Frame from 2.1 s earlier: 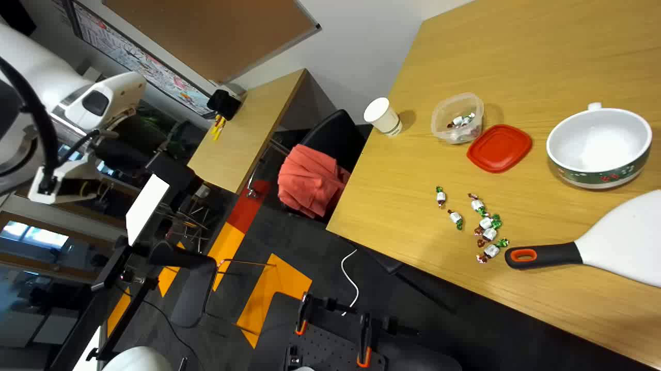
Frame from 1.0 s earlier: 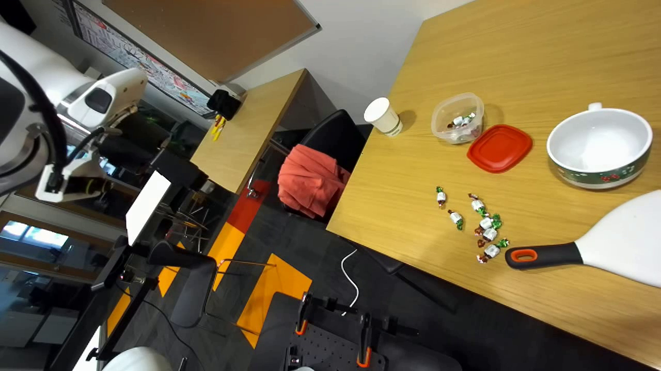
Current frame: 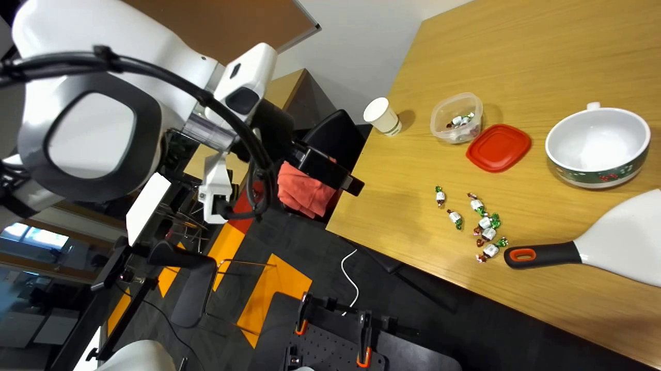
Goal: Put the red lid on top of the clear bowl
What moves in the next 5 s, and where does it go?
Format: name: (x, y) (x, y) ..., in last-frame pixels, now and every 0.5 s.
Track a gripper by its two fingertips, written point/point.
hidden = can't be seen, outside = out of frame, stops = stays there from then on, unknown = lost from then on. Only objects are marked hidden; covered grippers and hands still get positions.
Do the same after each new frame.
gripper: (359, 185)/(332, 170) (361, 183)/(334, 168) (416, 179)/(384, 159) (473, 176)/(439, 154) (473, 176)/(439, 154) (490, 172)/(456, 151) (519, 171)/(484, 151) (521, 172)/(486, 151) (528, 166)/(500, 148) (531, 161)/(509, 147) (527, 162)/(510, 149)

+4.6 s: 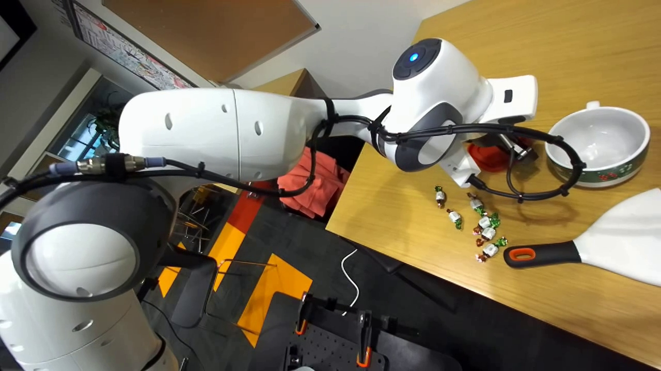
red lid: (500, 147) (500, 147) (500, 147) (501, 146) (502, 146) (502, 145) (491, 130) (468, 122) (452, 121) (447, 120) (448, 113)
gripper: (530, 161)/(509, 147) (528, 162)/(510, 149) (526, 164)/(512, 153) (523, 161)/(513, 153) (519, 156)/(516, 155) (519, 154)/(516, 152) (514, 133)/(511, 132) (496, 119)/(492, 119) (472, 110)/(469, 111) (471, 109)/(467, 110) (470, 98)/(466, 99)

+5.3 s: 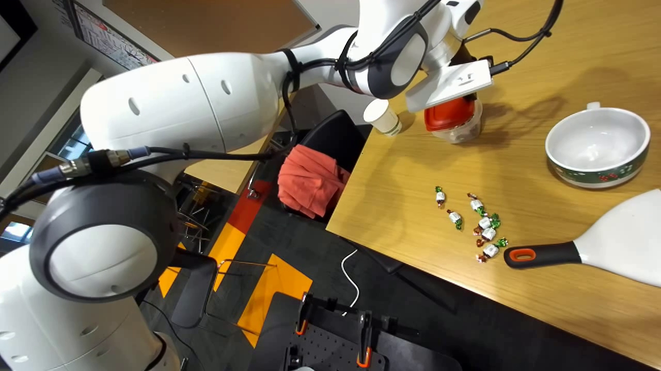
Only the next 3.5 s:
gripper: (474, 96)/(470, 97) (476, 99)/(472, 100) (477, 97)/(473, 99) (473, 99)/(469, 101) (471, 101)/(468, 102) (475, 99)/(464, 103) (486, 80)/(451, 94) (474, 50)/(432, 71)

